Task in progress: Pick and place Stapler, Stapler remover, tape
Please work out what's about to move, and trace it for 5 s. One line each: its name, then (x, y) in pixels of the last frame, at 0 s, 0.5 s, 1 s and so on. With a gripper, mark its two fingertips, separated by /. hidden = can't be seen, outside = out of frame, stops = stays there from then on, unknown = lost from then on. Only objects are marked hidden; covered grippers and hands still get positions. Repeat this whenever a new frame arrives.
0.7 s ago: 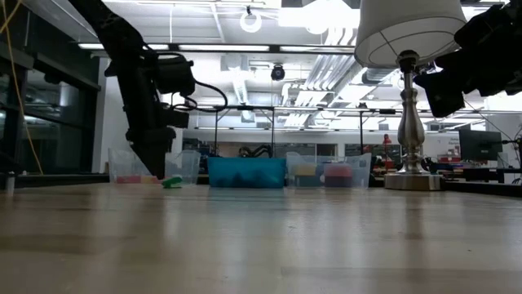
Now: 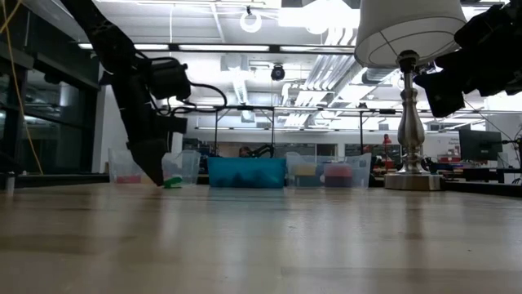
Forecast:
green staple remover: (172, 182) (172, 182) (172, 173) (171, 151) (170, 128) (164, 135) (165, 155) (172, 169) (174, 178) stops
robot's left gripper: (161, 177)/(162, 183) (165, 184)/(166, 190) (171, 185)/(173, 190) (173, 187)/(174, 188) (172, 134)/(172, 134) (163, 136)/(165, 137) (169, 158)/(172, 159) (172, 163)/(176, 164) (187, 154)/(193, 152) (211, 108)/(215, 105) (217, 67)/(217, 66)

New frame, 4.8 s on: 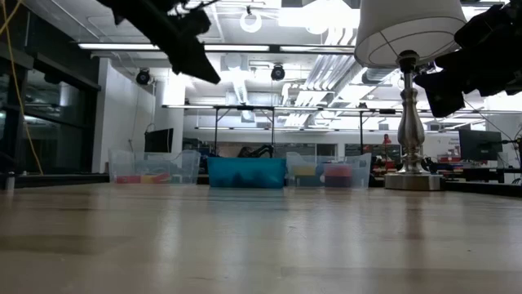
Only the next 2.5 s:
robot's left gripper: (217, 81)/(218, 80) (216, 46)/(216, 46) (160, 48)/(160, 48) (140, 63)/(140, 63) (135, 81)/(135, 81) (136, 105)/(136, 105)

